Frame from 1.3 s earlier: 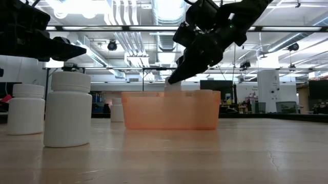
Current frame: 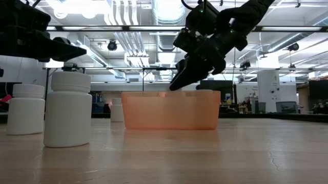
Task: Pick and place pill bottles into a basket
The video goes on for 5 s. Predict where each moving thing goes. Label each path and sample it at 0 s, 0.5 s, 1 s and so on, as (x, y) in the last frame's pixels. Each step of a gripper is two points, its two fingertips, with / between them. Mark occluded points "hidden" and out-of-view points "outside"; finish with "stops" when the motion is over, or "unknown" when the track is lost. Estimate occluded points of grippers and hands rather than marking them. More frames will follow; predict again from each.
robot's right gripper: (170, 90)/(167, 91) (170, 92)/(167, 92) (170, 92)/(167, 92) (163, 81)/(160, 82) (152, 49)/(145, 52) (124, 55)/(114, 60) (105, 67)/(91, 74) (97, 58)/(83, 65) (100, 56)/(80, 66) (78, 63)/(61, 69) (76, 76)/(61, 81)

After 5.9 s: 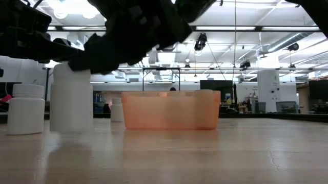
white pill bottle: (72, 99) (73, 94) (104, 79) (135, 65) (159, 76) (169, 88) (173, 96) (174, 103) (175, 109) stops
robot's right gripper: (72, 66)/(65, 71) (68, 66)/(68, 72) (88, 58)/(91, 62) (130, 47)/(133, 51) (159, 63)/(162, 66) (165, 72)/(167, 74) (169, 78)/(171, 80) (168, 91)/(170, 92) (168, 91)/(171, 92) (165, 79)/(167, 82) (158, 77)/(160, 79)

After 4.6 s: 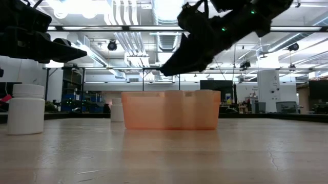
white pill bottle: (117, 110) (117, 110) (117, 110) (117, 110) (117, 110) (117, 110) (117, 110) (117, 110) (117, 108) (117, 104) (116, 100)
robot's right gripper: (161, 73)/(164, 76) (156, 75)/(159, 77) (145, 76)/(147, 77) (125, 97)/(129, 97) (121, 93)/(128, 94) (121, 92)/(127, 93) (117, 97)/(124, 98) (112, 101)/(120, 102) (114, 103)/(121, 104) (114, 102)/(116, 103) (114, 98)/(116, 99)

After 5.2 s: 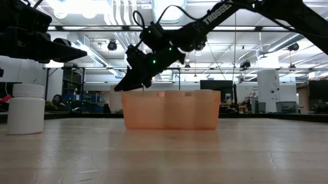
white pill bottle: (116, 98) (110, 82) (107, 72) (130, 60) (147, 72) (150, 82) (146, 91) (147, 91) (148, 93) (150, 96) (150, 101)
robot's right gripper: (114, 90)/(117, 91) (105, 67)/(107, 70) (102, 56)/(104, 59) (129, 45)/(130, 49) (148, 63)/(149, 66) (151, 70)/(153, 72) (146, 81)/(147, 82) (146, 82)/(148, 84) (147, 83)/(149, 85) (149, 87)/(151, 89) (149, 96)/(150, 97)

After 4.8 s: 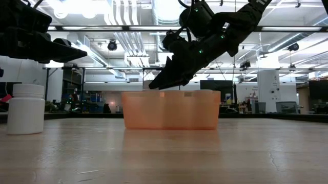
white pill bottle: (150, 97) (150, 107) stops
robot's right gripper: (150, 88)/(151, 89) (142, 100)/(144, 101) (142, 100)/(144, 100) (143, 99)/(146, 100) (143, 96)/(147, 97) (145, 81)/(148, 82) (153, 79)/(156, 82) (205, 16)/(201, 23) outside/(234, 5) (247, 13)/(244, 20) (260, 19)/(252, 26)

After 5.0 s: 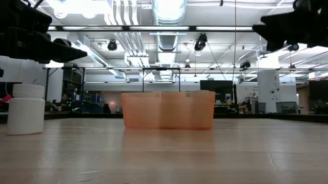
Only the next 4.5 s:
robot's left gripper: (85, 56)/(77, 56) (85, 54)/(77, 54) (86, 41)/(80, 37) (86, 30)/(79, 19) (89, 38)/(82, 28) (88, 37)/(73, 27) (90, 63)/(71, 55) (71, 58)/(41, 47) (61, 70)/(29, 62) (56, 94)/(23, 90)
robot's right gripper: (260, 19)/(252, 26) (254, 61)/(249, 63) stops

